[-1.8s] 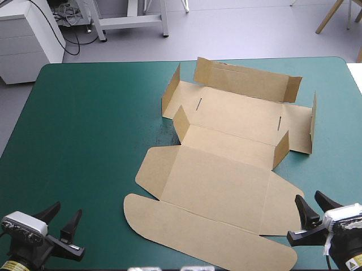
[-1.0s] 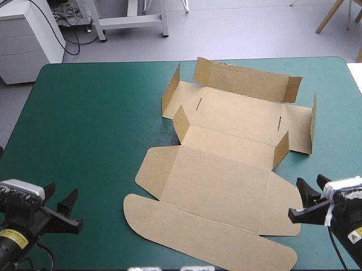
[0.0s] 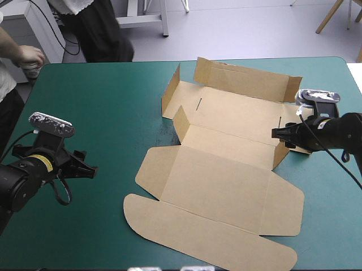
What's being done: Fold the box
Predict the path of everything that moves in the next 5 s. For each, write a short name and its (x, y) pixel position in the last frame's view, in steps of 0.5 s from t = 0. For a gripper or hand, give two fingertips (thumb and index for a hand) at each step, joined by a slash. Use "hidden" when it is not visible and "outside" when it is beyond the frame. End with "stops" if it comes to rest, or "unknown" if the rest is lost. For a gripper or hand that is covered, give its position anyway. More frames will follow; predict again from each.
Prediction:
brown cardboard box: (219, 165) (219, 165) (219, 165) (220, 165) (224, 171) (220, 168) (209, 164) (197, 171) (185, 178) (188, 177) (188, 178)
left gripper: (62, 148)/(85, 153) (62, 149)/(85, 154) (62, 150)/(85, 154) (62, 151)/(84, 156) (61, 152)/(83, 157) (60, 154)/(82, 160) (57, 157)/(79, 162) (52, 157)/(73, 163) (47, 158)/(68, 164) (46, 158)/(67, 163) (52, 157)/(74, 163)
right gripper: (286, 145)/(288, 124) (282, 144)/(294, 136) (280, 144)/(295, 145) (281, 143)/(287, 144) (278, 143)/(281, 143) (261, 128)/(263, 127) (234, 112)/(236, 110) (209, 116)/(210, 113) (184, 119)/(184, 116) (185, 121)/(186, 106) (183, 97)/(194, 82)
human hand: (41, 53)/(43, 62) (87, 51)/(88, 61) (141, 40)/(140, 50) (209, 3)/(207, 11) outside outside outside outside outside outside outside

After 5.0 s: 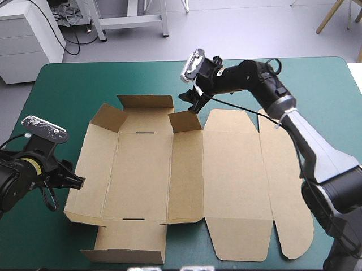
brown cardboard box: (188, 178) (188, 178) (188, 178) (188, 178) (188, 178) (188, 178) (189, 178) (190, 178) (194, 177) (188, 173) (195, 177)
left gripper: (50, 159)/(72, 164) (68, 142)/(89, 149) (85, 127)/(105, 134) (83, 151)/(96, 160) (81, 174)/(87, 186) (83, 182)/(89, 192) (89, 181)/(96, 187) (93, 177)/(94, 179) (104, 133)/(105, 136) (146, 93)/(146, 95) (160, 98)/(160, 100)
right gripper: (180, 97)/(192, 82) (220, 99)/(222, 82) (258, 102)/(251, 81) (258, 102)/(251, 81) (257, 102)/(250, 80) (256, 102)/(249, 80) (256, 102)/(249, 81) (255, 102)/(248, 81) (256, 101)/(249, 80) (278, 91)/(273, 70) (308, 82)/(308, 59)

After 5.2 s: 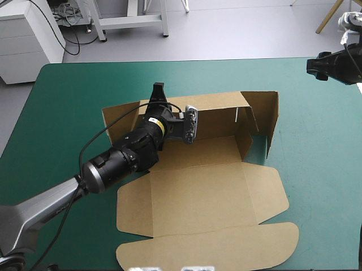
brown cardboard box: (200, 179) (208, 184) (208, 184) (209, 185) (210, 185) (210, 185) (209, 185) (209, 185) (208, 185) (206, 184) (205, 185)
left gripper: (162, 104)/(162, 106) (174, 113)/(174, 115) (176, 113)/(176, 116) (177, 113)/(177, 116) (178, 113)/(178, 116) (179, 113)/(179, 116) (179, 113)/(179, 116) (179, 113)/(179, 116) (178, 112)/(178, 114) (174, 110)/(174, 112) (175, 112)/(175, 117)
right gripper: (320, 78)/(321, 55) (310, 81)/(312, 59) (289, 78)/(291, 59) (282, 88)/(285, 71) (276, 97)/(280, 84) (275, 110)/(276, 101) (275, 129)/(274, 120) (266, 147)/(263, 137) (259, 153)/(251, 139) (249, 144)/(240, 132) (249, 141)/(243, 131)

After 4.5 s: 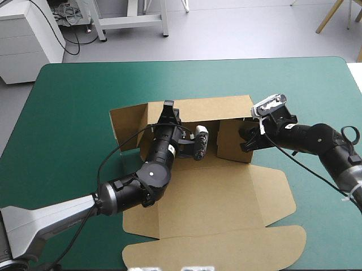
brown cardboard box: (206, 183) (205, 185) (204, 187) (204, 187) (204, 187) (204, 187) (204, 185) (206, 183) (216, 181) (218, 178) (217, 173)
left gripper: (174, 110)/(174, 112) (176, 112)/(175, 118) (177, 113)/(176, 123) (196, 126)/(193, 145) (185, 95)/(191, 118) (105, 62)/(122, 75) (37, 90)/(58, 93) (42, 129)/(56, 130) (58, 133)/(62, 133) stops
right gripper: (248, 144)/(240, 132) (249, 140)/(243, 131) (249, 137)/(246, 131) (249, 134)/(247, 130) (249, 133)/(247, 129) (249, 133)/(248, 129) (250, 131)/(249, 128) (253, 128)/(252, 125) (261, 120)/(261, 116) (253, 107)/(257, 106) (242, 94)/(258, 90)

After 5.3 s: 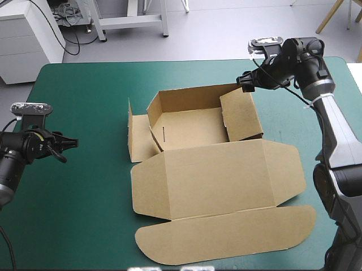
brown cardboard box: (217, 173) (217, 173) (217, 173) (218, 172) (215, 151) (213, 135) (214, 139) (215, 143) (218, 143) (219, 143) (214, 146)
left gripper: (58, 133)/(62, 133) (59, 134)/(63, 134) (59, 134)/(63, 134) (60, 134)/(64, 134) (84, 135)/(88, 135) (106, 132)/(110, 133) (122, 117)/(124, 119) (137, 102)/(139, 104) (143, 86)/(145, 90) (151, 78)/(153, 83) (163, 83)/(163, 88)
right gripper: (245, 90)/(265, 85) (244, 103)/(261, 99) (242, 116)/(257, 112) (248, 112)/(251, 111) (259, 90)/(262, 88) (268, 73)/(270, 70) (265, 78)/(267, 75) (263, 82)/(265, 80) (262, 84)/(265, 81) (263, 84)/(266, 81) (259, 86)/(261, 83)

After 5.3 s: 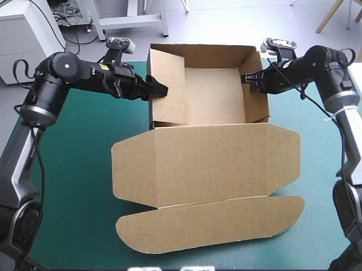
brown cardboard box: (206, 149) (201, 153) (197, 154) (192, 152) (191, 160) (189, 170) (190, 171) stops
left gripper: (166, 88)/(166, 93) (153, 92)/(160, 96) (143, 91)/(158, 93) (142, 94)/(146, 95) (145, 100)/(149, 102) (147, 111)/(150, 112) (147, 115)/(151, 115) (136, 116)/(161, 122) (107, 108)/(134, 112) (78, 99)/(107, 103) (41, 146)/(78, 157)
right gripper: (253, 89)/(256, 86) (248, 93)/(251, 92) (245, 96)/(248, 95) (243, 97)/(246, 96) (241, 107)/(245, 106) (237, 116)/(241, 115) (237, 117)/(241, 116) (226, 118)/(252, 116) (236, 108)/(261, 106) (246, 98)/(270, 96) (236, 109)/(260, 106)

